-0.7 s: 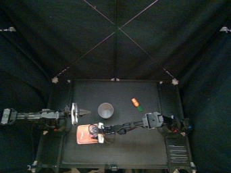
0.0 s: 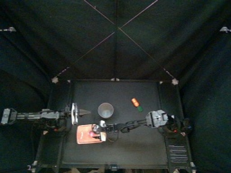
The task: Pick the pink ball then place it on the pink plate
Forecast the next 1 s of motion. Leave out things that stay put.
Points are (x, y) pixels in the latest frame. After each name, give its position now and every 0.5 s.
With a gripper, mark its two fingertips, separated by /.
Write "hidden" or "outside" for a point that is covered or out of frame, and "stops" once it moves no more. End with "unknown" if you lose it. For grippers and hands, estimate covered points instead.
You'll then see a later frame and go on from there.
right gripper: (92, 137)/(92, 128) (108, 132)/(105, 124) (115, 127)/(113, 119)

